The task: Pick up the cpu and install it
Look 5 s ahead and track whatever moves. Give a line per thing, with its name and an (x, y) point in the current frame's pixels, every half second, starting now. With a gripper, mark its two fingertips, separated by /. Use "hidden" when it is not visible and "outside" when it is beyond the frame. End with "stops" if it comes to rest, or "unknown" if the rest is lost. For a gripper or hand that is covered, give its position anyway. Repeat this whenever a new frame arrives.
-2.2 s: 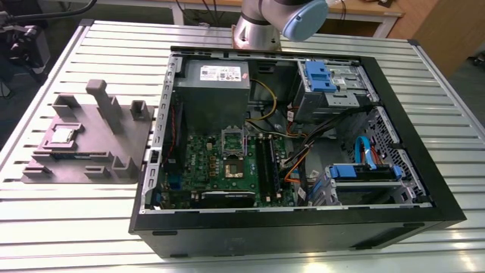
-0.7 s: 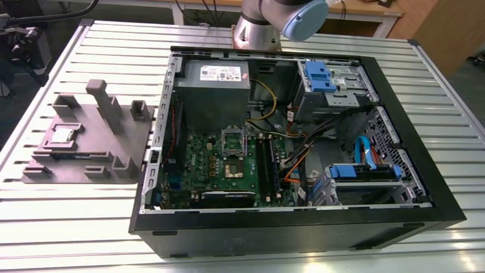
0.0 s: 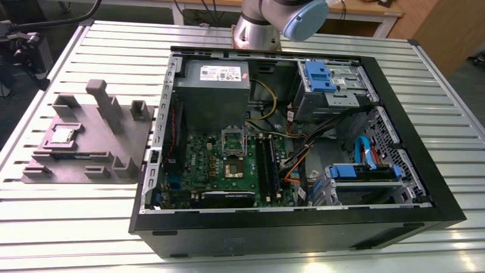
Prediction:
gripper: (49, 95)/(20, 94) (51, 99)/(23, 99) (54, 103)/(26, 103) (56, 106)/(28, 106) (60, 109)/(28, 109) (62, 112)/(31, 113) (65, 115)/(34, 116) (67, 118)/(36, 119) (68, 120)/(37, 121) stops

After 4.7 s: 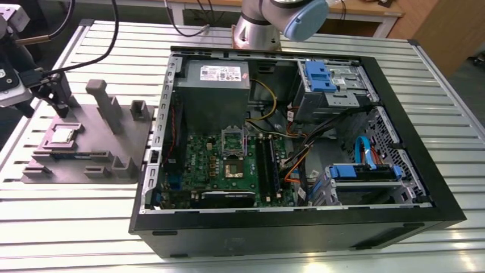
gripper: (68, 121)/(38, 122) (70, 122)/(40, 123) (72, 124)/(42, 125) (73, 126)/(43, 127) (73, 127)/(44, 127) (75, 129)/(46, 130) (77, 132)/(49, 133) (79, 134)/(51, 135) (79, 137)/(52, 138) stops

